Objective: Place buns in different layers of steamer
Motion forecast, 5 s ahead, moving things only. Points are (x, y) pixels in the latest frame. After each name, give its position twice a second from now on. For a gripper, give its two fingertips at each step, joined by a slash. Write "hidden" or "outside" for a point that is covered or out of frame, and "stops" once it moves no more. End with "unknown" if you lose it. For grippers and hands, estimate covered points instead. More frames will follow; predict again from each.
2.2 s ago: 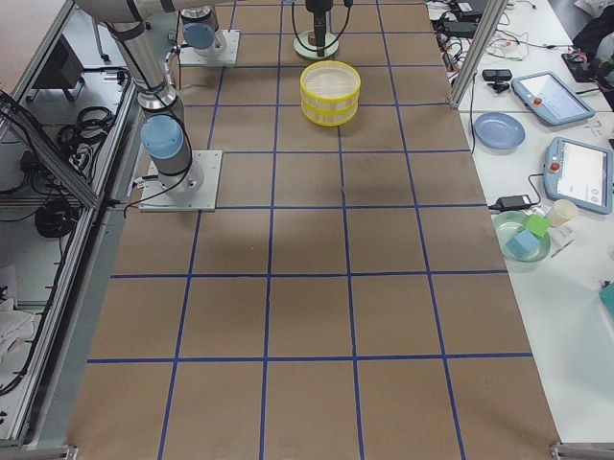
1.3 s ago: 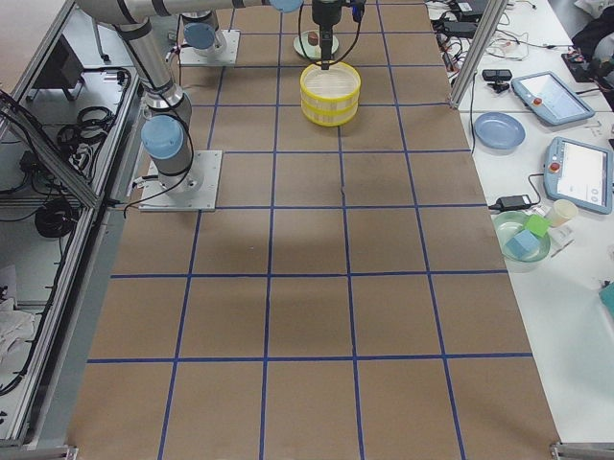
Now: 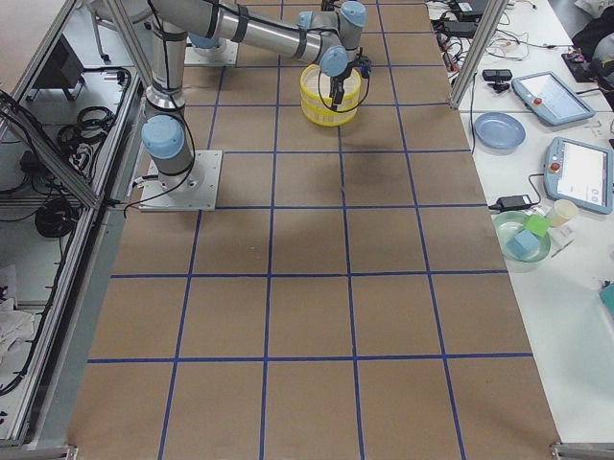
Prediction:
yellow steamer layer with white liner: (330, 86) (333, 88) (335, 90) (335, 97) (335, 106) (335, 110) (335, 106) (334, 97) (334, 88) stops
right gripper (nearer arm): (335, 107)/(335, 102) (337, 107)/(337, 103) (339, 107)/(339, 104) (341, 114)/(341, 111) (343, 122)/(343, 120) (344, 126)/(344, 124) (342, 123)/(342, 120) (339, 114)/(339, 111) (336, 105)/(336, 102) stops
left gripper (farther arm): (324, 40)/(324, 36) (326, 40)/(326, 36) (328, 40)/(328, 36) (333, 45)/(333, 42) (340, 52)/(340, 49) (342, 67)/(342, 64) (341, 80)/(341, 77) outside outside outside outside

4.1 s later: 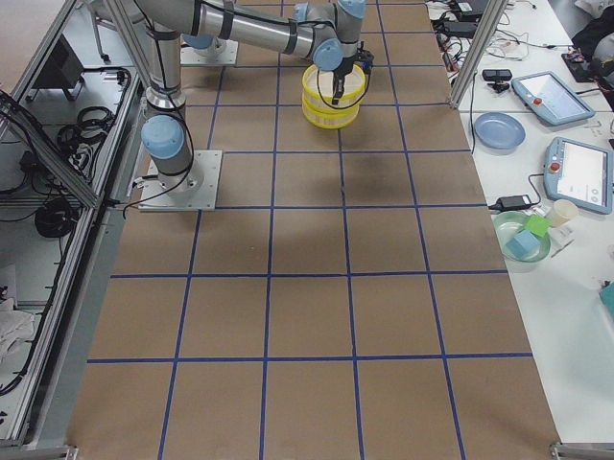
right gripper (nearer arm): (336, 104)/(336, 102) (335, 105)/(335, 102) (335, 106)/(335, 103) (334, 106)/(334, 103) (333, 107)/(333, 104) (332, 107)/(332, 104) (331, 107)/(331, 104) (331, 107)/(331, 103) (332, 102)/(332, 97) (333, 91)/(333, 85) (333, 78)/(333, 72)
left gripper (farther arm): outside outside outside (328, 42)/(328, 38) (326, 41)/(326, 37) (324, 40)/(324, 36) (324, 40)/(324, 36) (324, 40)/(324, 36) (326, 43)/(326, 39) (331, 48)/(331, 44) (336, 54)/(336, 50)

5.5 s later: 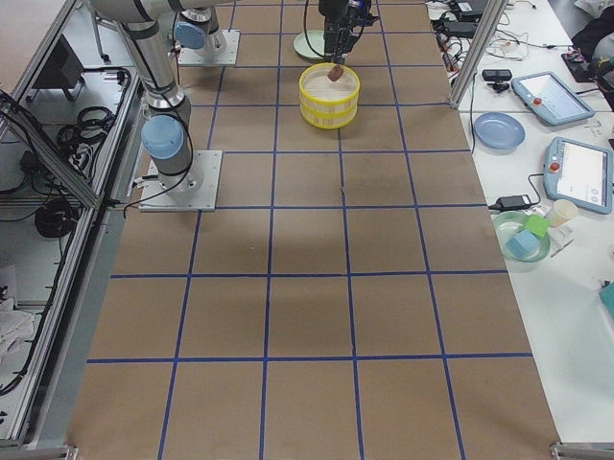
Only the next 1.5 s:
brown bun: (335, 73) (342, 82) (348, 91) (348, 91)

